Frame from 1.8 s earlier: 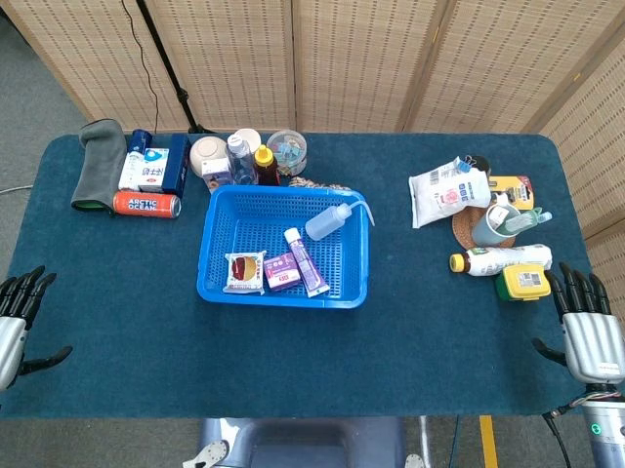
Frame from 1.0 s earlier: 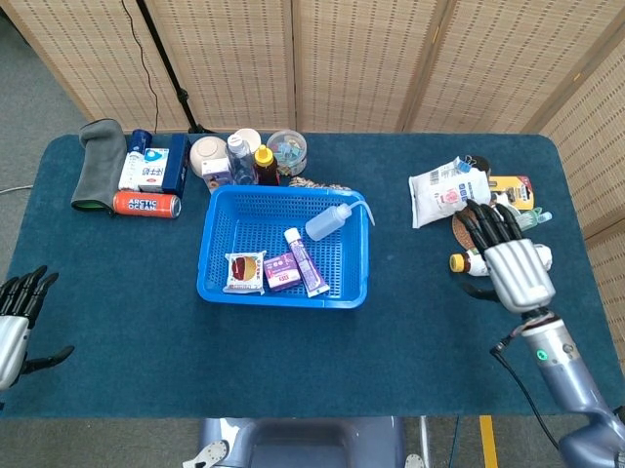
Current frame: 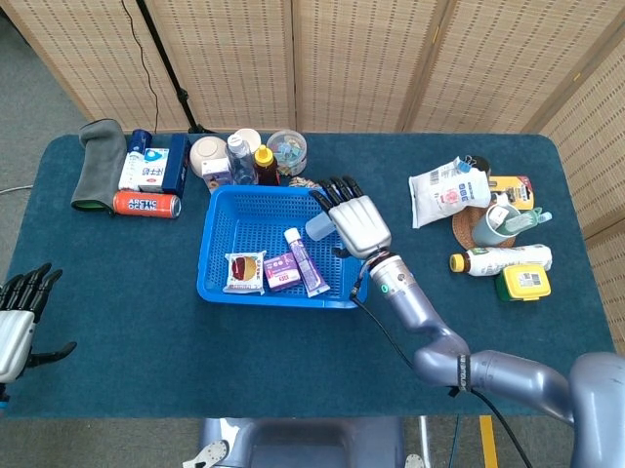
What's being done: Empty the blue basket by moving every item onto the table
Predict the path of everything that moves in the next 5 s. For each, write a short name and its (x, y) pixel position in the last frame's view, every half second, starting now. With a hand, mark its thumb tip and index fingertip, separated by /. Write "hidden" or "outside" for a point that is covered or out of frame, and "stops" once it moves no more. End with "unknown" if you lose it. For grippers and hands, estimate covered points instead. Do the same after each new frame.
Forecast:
translucent squeeze bottle: (329, 220) (329, 220) (326, 221) (324, 224) (327, 225) (354, 206) (423, 221) (435, 248) stops
left robot hand: (76, 343)/(62, 270) (74, 342)/(59, 269) (74, 342)/(59, 269) (75, 342)/(59, 269) (77, 343)/(62, 270) (79, 346)/(65, 272) (82, 347)/(70, 273) (90, 337)/(80, 263) (124, 312)/(128, 236) (176, 288)/(201, 219) (222, 278)/(261, 224)
right robot hand: (332, 251)/(311, 191) (329, 250)/(307, 200) (328, 245)/(310, 206) (328, 241)/(313, 211) (333, 239)/(317, 206) (360, 224)/(348, 187) (427, 231)/(418, 186) (454, 245)/(445, 178) (503, 294)/(506, 225) (522, 318)/(535, 248) (532, 316)/(552, 247)

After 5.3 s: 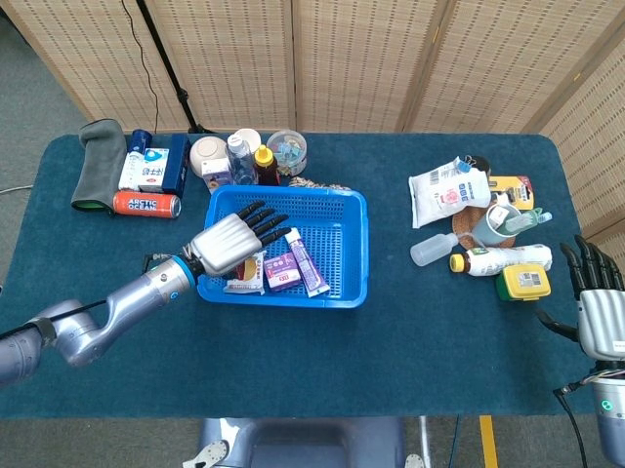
small purple box: (282, 271) (282, 271) (282, 271) (283, 271) (284, 271) (287, 267) (285, 251) (254, 221) (184, 210) (149, 235) (161, 255)
left robot hand: (246, 275)/(291, 229) (258, 279)/(303, 241) (275, 281)/(319, 246) (283, 283)/(323, 252) (286, 280)/(321, 254) (291, 274)/(313, 256) (284, 260)/(307, 237) (243, 236)/(269, 203) (170, 228)/(193, 189) (139, 245)/(154, 198) (175, 250)/(196, 190)

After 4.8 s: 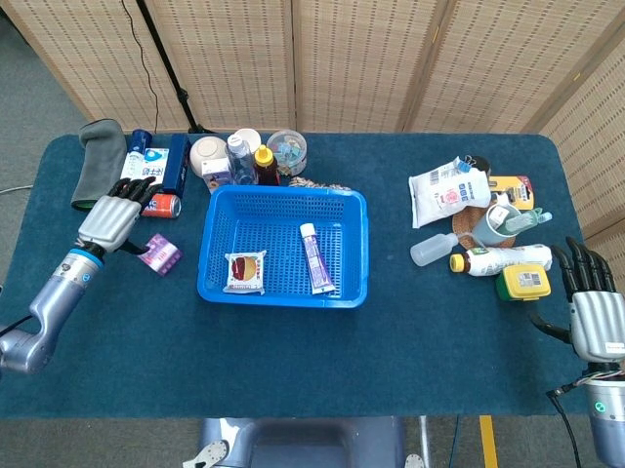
purple toothpaste tube: (316, 260) (316, 260) (316, 260) (316, 260) (316, 260) (310, 264) (308, 257) (281, 234) (146, 218) (149, 245) (154, 239)
left robot hand: (149, 250)/(162, 185) (225, 252)/(263, 200) (285, 266)/(330, 226) (300, 266)/(339, 233) (306, 267)/(335, 245) (310, 268)/(326, 251) (309, 258)/(325, 239) (279, 239)/(297, 213) (149, 232)/(156, 203) (140, 255)/(149, 211) (171, 256)/(192, 191)
right robot hand: (530, 315)/(553, 246) (536, 311)/(562, 243) (540, 309)/(568, 241) (542, 309)/(570, 240) (540, 308)/(567, 240) (542, 309)/(570, 239) (541, 308)/(569, 239) (536, 309)/(563, 242) (524, 316)/(547, 247) stops

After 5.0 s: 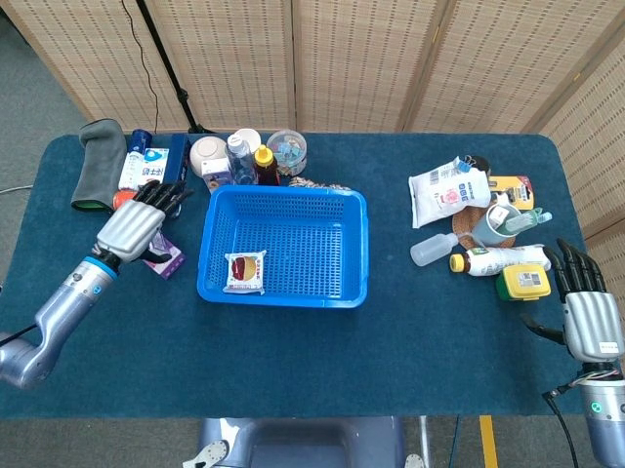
white snack packet: (244, 272) (244, 272) (244, 272) (244, 272) (245, 271) (250, 264) stops
left robot hand: (171, 256)/(192, 191) (228, 260)/(262, 208) (260, 267)/(293, 230) (262, 271)/(293, 238) (267, 272)/(298, 239) (278, 253)/(312, 214) (262, 261)/(294, 226) (259, 263)/(291, 229) (280, 257)/(313, 220) (284, 256)/(319, 219) (268, 263)/(299, 226)

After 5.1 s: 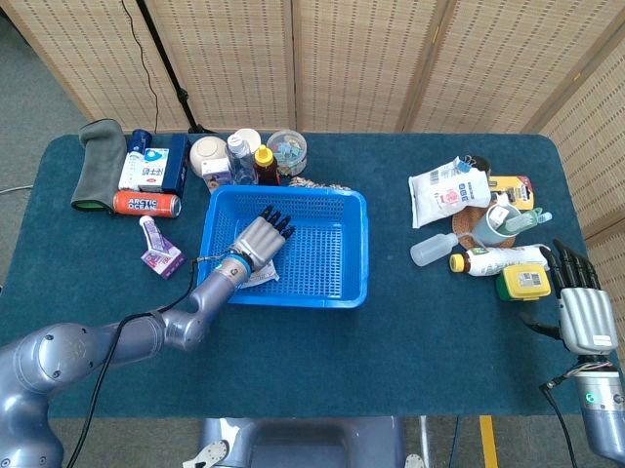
white snack packet: (254, 264) (266, 253) (266, 253) (266, 253) (266, 252) (270, 248) (274, 232) (226, 222) (172, 249) (163, 286) (167, 297)
left robot hand: (264, 264)/(294, 228) (283, 254)/(318, 215) (259, 260)/(288, 223) (259, 263)/(280, 229) (263, 260)/(279, 233) (267, 254)/(279, 231) (268, 238)/(281, 213) (215, 229)/(229, 200) (159, 259)/(174, 226) (152, 298)/(171, 255) (145, 306)/(161, 251)
right robot hand: (520, 314)/(540, 247) (520, 314)/(540, 247) (518, 315)/(536, 249) (518, 315)/(537, 249) (518, 315)/(537, 249) (518, 315)/(536, 249) (518, 315)/(536, 249) (516, 317)/(534, 250) (511, 320)/(527, 253) stops

